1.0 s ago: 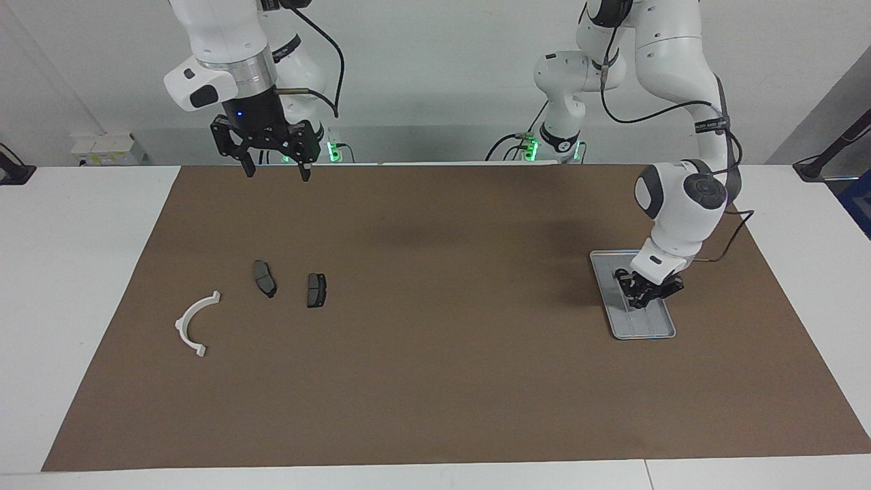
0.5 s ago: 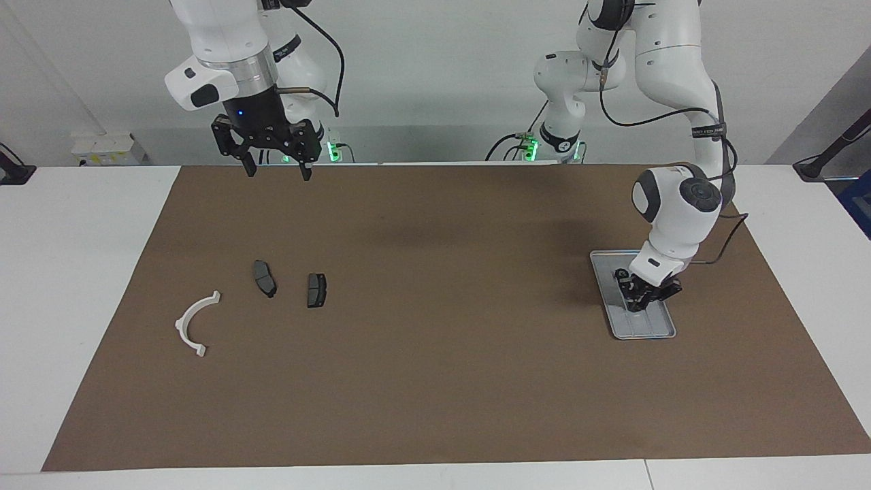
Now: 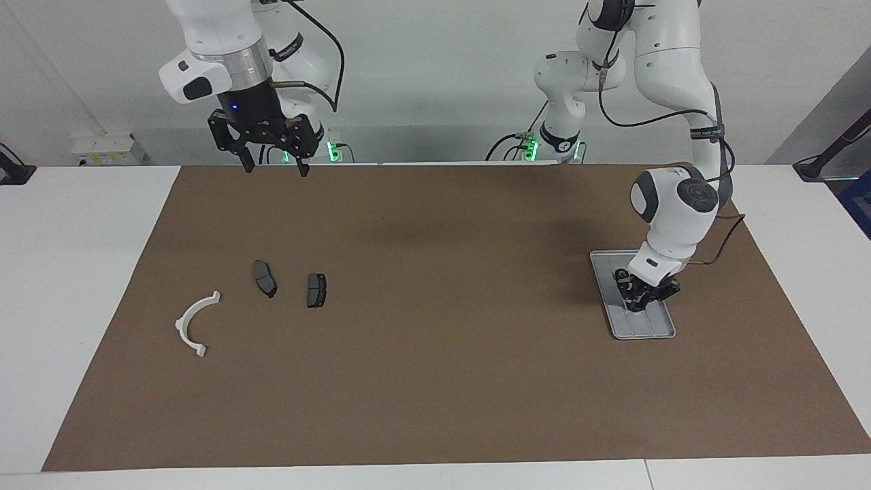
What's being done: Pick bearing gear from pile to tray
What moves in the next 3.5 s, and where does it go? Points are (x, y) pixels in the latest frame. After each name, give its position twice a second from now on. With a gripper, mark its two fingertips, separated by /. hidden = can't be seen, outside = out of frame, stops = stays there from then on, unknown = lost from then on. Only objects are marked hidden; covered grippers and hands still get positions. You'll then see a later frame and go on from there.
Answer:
robot's left gripper: (632, 306)/(642, 307) (621, 305)/(656, 306) (671, 270)/(713, 262) (662, 190)/(706, 183) (653, 194)/(697, 189) (650, 196)/(694, 192) stops
robot's right gripper: (251, 168)/(302, 172) (233, 165)/(283, 169) (231, 165)/(281, 170) (214, 173)/(261, 180) (205, 177)/(253, 185) (202, 179)/(253, 182) stops

